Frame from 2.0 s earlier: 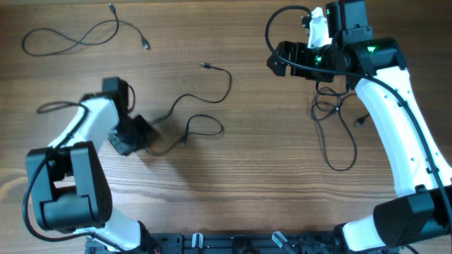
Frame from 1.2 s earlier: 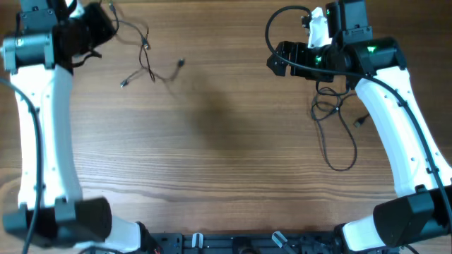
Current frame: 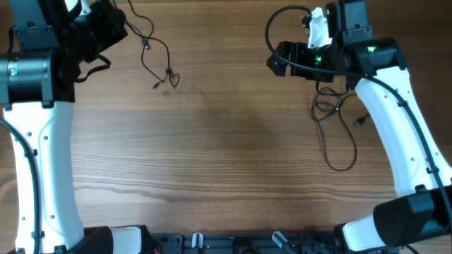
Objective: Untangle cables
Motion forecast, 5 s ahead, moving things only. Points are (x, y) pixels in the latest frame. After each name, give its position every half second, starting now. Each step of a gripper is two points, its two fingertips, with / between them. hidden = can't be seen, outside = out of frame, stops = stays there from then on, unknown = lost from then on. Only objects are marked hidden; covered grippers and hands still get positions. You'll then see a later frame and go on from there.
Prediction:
black USB cable: (150, 51) (149, 54) (105, 62) (84, 75) (76, 80) (67, 83) (58, 89) stops
robot's left gripper: (122, 16)/(122, 15) (110, 20)/(110, 20) (58, 37)/(58, 37) (24, 59)/(24, 58) (8, 84)/(8, 83) outside outside/(7, 78) (4, 101)/(16, 86) (0, 42)/(19, 12) (131, 82)/(158, 57) (178, 109)/(213, 99)
robot's right gripper: (268, 63)/(300, 68) (268, 63)/(300, 68) (268, 63)/(300, 68) (268, 63)/(300, 68) (268, 63)/(300, 68) (268, 63)/(300, 68) (268, 63)/(300, 68) (268, 63)/(300, 68) (268, 63)/(300, 68) (268, 62)/(300, 68) (273, 71)/(304, 84)

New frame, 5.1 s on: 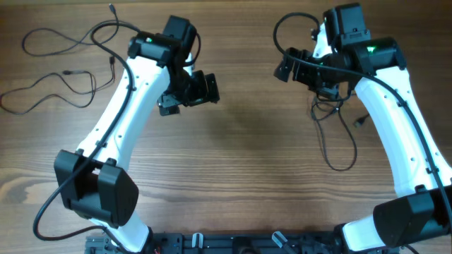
knotted black cable: (337, 119) (337, 119) (337, 119) (337, 119) (337, 119) (338, 120) (332, 112) (313, 104) (275, 96) (276, 104) (267, 112)
robot's left gripper: (179, 111)/(214, 101) (172, 123)/(207, 114) (170, 117)/(204, 109) stops
robot's right gripper: (278, 75)/(311, 88) (300, 87)/(336, 96) (316, 91)/(349, 104) (306, 92)/(326, 101) (309, 93)/(321, 99) (316, 101)/(317, 101) (294, 78)/(294, 78) (290, 87)/(291, 87) (284, 86)/(285, 86) (294, 96)/(295, 96) (289, 99)/(289, 99)

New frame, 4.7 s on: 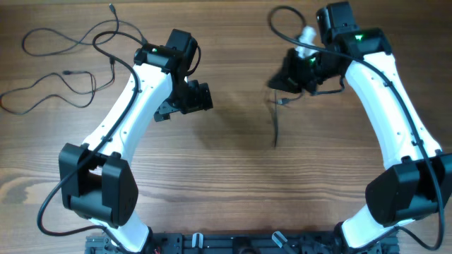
knotted black cable: (280, 109) (258, 114) (240, 118) stops
robot's left gripper: (170, 116)/(205, 108) (170, 116)/(205, 108) (170, 116)/(205, 108) (183, 120)/(217, 109) (160, 110)/(186, 96) (161, 114)/(171, 108) (173, 116)/(186, 111) (183, 113)/(197, 109) (185, 105)/(195, 103) (190, 102)/(190, 102) (184, 108)/(197, 106)
robot's right gripper: (263, 83)/(263, 83) (274, 83)/(276, 84) (252, 78)/(280, 92) (282, 63)/(313, 80) (267, 82)/(298, 92) (223, 97)/(251, 98) (222, 101)/(246, 104) (223, 101)/(245, 104) (224, 104)/(246, 107) (218, 108)/(238, 108) (218, 108)/(239, 108)

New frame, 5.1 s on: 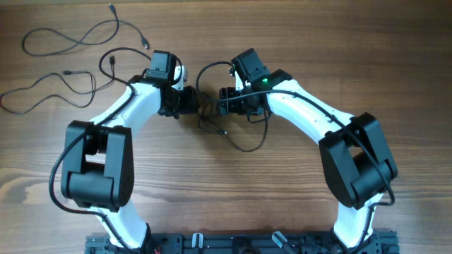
knotted black cable: (239, 118) (239, 117) (239, 117) (239, 116) (239, 116) (240, 115) (242, 113) (242, 106) (240, 106) (246, 104) (248, 103)
robot's left gripper: (184, 108)/(199, 105) (187, 98)/(198, 97) (188, 100)/(197, 99) (189, 104)/(203, 103) (190, 101)/(202, 100) (194, 99)/(198, 99) (200, 99)/(200, 99) (204, 82)/(204, 82) (197, 88)/(197, 88) (209, 88)/(209, 88) (214, 86)/(214, 86)
robot's right gripper: (218, 108)/(239, 108) (219, 109)/(240, 110) (219, 109)/(240, 110) (222, 109)/(244, 111) (223, 109)/(244, 112) (223, 109)/(244, 112) (225, 108)/(246, 111) (220, 111)/(237, 113) (244, 95)/(263, 103) (223, 94)/(250, 99) (235, 98)/(248, 102)

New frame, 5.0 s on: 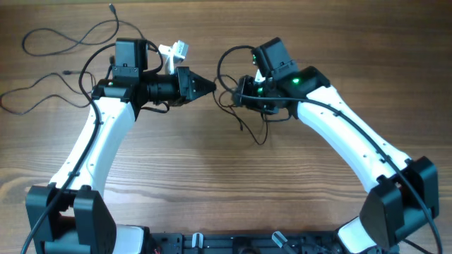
knotted black cable: (248, 103) (247, 102) (246, 101) (241, 98) (240, 98) (240, 99) (240, 99) (241, 100) (242, 103) (227, 97) (225, 94)
robot's left gripper: (214, 86)/(214, 86) (185, 92)/(185, 92) (189, 101)/(199, 92) (193, 99)/(207, 92) (190, 96)/(207, 96) (190, 93)/(208, 93) (199, 89)/(211, 90) (209, 89)/(210, 89) (203, 96)/(203, 96) (195, 83)/(195, 83) (193, 68)/(193, 68)
robot's right gripper: (235, 98)/(248, 102) (283, 101)/(283, 102) (246, 92)/(246, 92) (234, 93)/(234, 93) (233, 93)/(234, 93) (232, 94)/(232, 94) (229, 94)/(230, 94) (228, 94)/(228, 95) (265, 111)/(267, 112) (268, 98)/(283, 103) (226, 100)/(251, 106)

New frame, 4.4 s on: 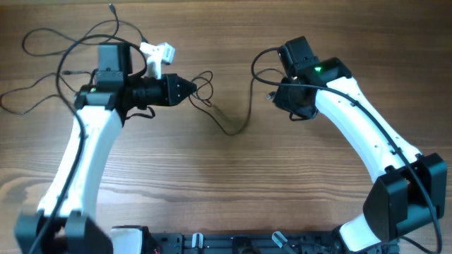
knotted black cable: (227, 97) (225, 95) (223, 92) (221, 90) (222, 92) (224, 93) (220, 95) (214, 97) (201, 107) (185, 114) (192, 101)
robot's left gripper: (194, 87)/(194, 87) (194, 71)/(194, 71) (193, 67)/(193, 67) (193, 67)/(193, 67) (195, 66)/(195, 66) (195, 66)/(195, 66) (168, 77)/(168, 77) (148, 83)/(149, 83) (147, 85)/(147, 85) (160, 67)/(160, 67) (173, 60)/(173, 60)
robot's right gripper: (281, 102)/(293, 107) (229, 96)/(254, 103) (219, 94)/(245, 98) (219, 78)/(245, 84) (210, 71)/(234, 78) (240, 86)/(241, 86) (259, 90)/(259, 90) (252, 78)/(252, 78) (271, 87)/(280, 93) (255, 93)/(273, 101) (214, 108)/(234, 110)

